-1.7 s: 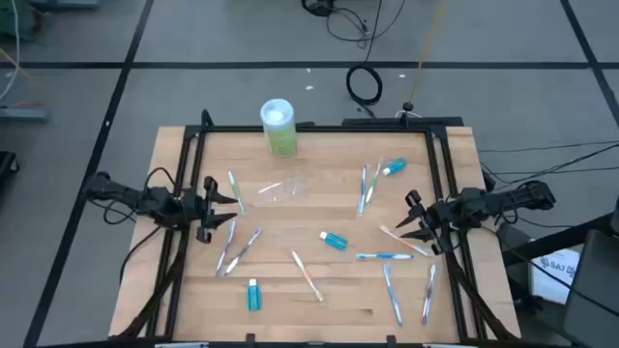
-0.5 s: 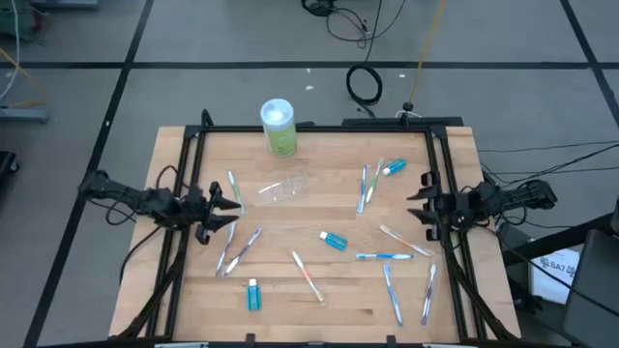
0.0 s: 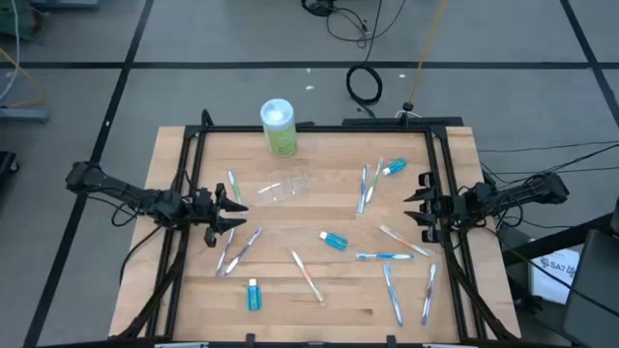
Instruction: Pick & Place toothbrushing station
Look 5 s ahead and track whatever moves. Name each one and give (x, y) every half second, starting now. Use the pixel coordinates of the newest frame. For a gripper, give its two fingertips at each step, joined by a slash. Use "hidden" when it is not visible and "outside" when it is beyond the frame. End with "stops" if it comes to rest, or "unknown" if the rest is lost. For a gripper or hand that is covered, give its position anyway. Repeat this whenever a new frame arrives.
lavender toothbrush: (226, 248) (226, 248) (226, 248) (226, 248) (226, 248) (226, 248) (226, 248) (226, 248) (226, 248) (232, 247) (241, 244)
robot's left gripper: (250, 211)/(248, 222) (258, 218)/(258, 229) (256, 220)/(258, 231) (250, 220)/(253, 230) (248, 227)/(252, 236) (248, 229)/(253, 238) (249, 232)/(254, 241) (250, 234)/(255, 243) (250, 234)/(255, 243) (252, 238)/(253, 239) (253, 238)/(253, 238)
robot's right gripper: (398, 216)/(398, 207) (384, 201)/(385, 193) (367, 203)/(367, 195) (357, 200)/(358, 192) stops

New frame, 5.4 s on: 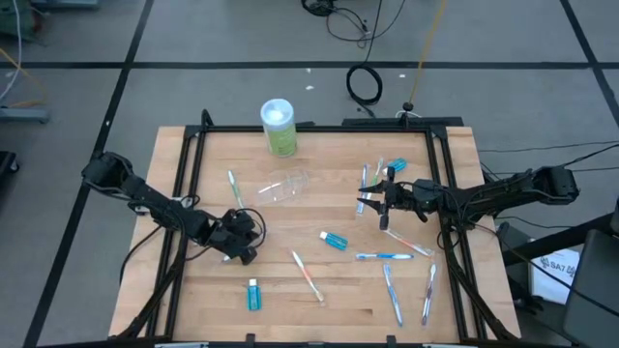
purple and white toothbrush: (246, 244) (248, 243) (251, 240) (259, 231) (255, 217) (251, 203) (251, 190) (251, 180) (253, 172) (262, 169) (266, 172)
lavender toothbrush: (244, 244) (246, 243) (250, 240) (254, 234) hidden (216, 230) stops
robot's left gripper: (259, 236)/(259, 236) (260, 233)/(260, 234) (265, 230)/(265, 231) (271, 222)/(271, 222) (266, 205)/(267, 206) (262, 190)/(262, 190) (260, 176)/(260, 176) (259, 165)/(259, 165) (263, 156)/(263, 156) (271, 156)/(271, 156) (271, 161)/(271, 161)

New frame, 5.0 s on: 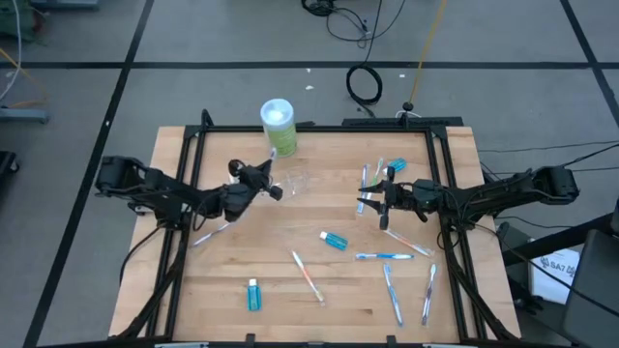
robot's left gripper: (271, 161)/(271, 161) (269, 166)/(269, 166) (267, 168)/(267, 168) (269, 172)/(269, 172) (270, 173)/(273, 175) (269, 173)/(275, 176) (266, 173)/(271, 176) (275, 185)/(279, 189) (282, 199)/(285, 204) (283, 200)/(285, 205) (286, 202)/(288, 207)
robot's right gripper: (357, 198)/(358, 190) (357, 198)/(358, 190) (357, 198)/(358, 190) (357, 198)/(358, 190) (357, 198)/(358, 190) (357, 198)/(358, 190) (357, 198)/(358, 190) (357, 197)/(358, 190) (357, 197)/(358, 189) (361, 187)/(366, 176) (364, 184)/(369, 173)

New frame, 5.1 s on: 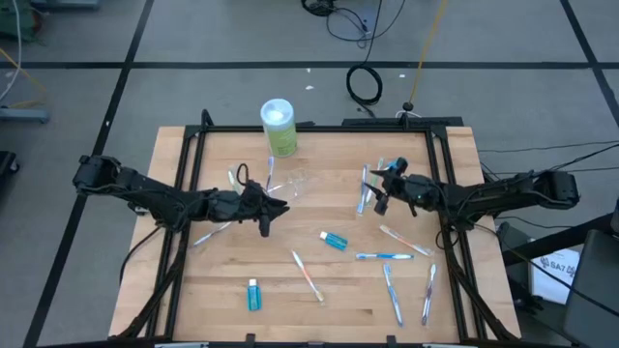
robot's left gripper: (288, 205)/(290, 209) (282, 217)/(285, 223) (263, 246)/(266, 252) (246, 276)/(251, 280) (241, 276)/(252, 285) (242, 275)/(254, 280) (246, 274)/(257, 278) (242, 277)/(255, 282) stops

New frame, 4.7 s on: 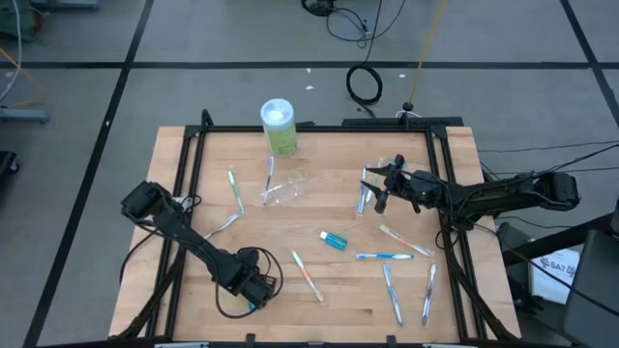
small blue mouthwash bottle: (253, 295) (253, 295) (253, 297) (255, 294) (260, 283) hidden hidden hidden hidden hidden hidden
robot's left gripper: (240, 280)/(253, 283) (241, 282)/(254, 285) (249, 280)/(256, 282) (253, 277)/(259, 279) (260, 266)/(266, 269) (266, 244)/(272, 247) (272, 224)/(278, 227) (274, 214)/(280, 217) (290, 193)/(296, 197) (290, 174)/(296, 178) (285, 162)/(291, 165)

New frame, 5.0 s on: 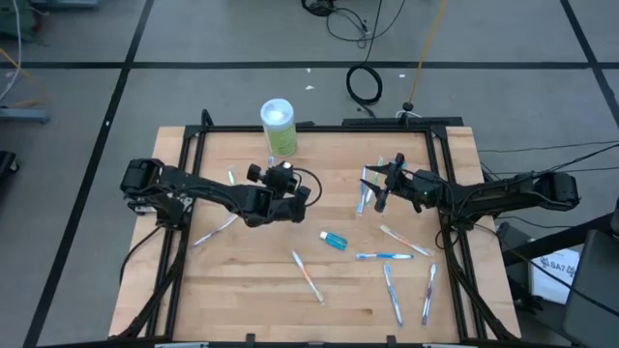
robot's left gripper: (285, 162)/(291, 165) (283, 165)/(290, 167) (281, 165)/(288, 167) (273, 169)/(280, 170) (276, 173)/(283, 175) (279, 178)/(286, 180) (280, 177)/(287, 179) (281, 177)/(288, 180) (282, 177)/(290, 180) (286, 173)/(299, 179) (286, 171)/(299, 178)

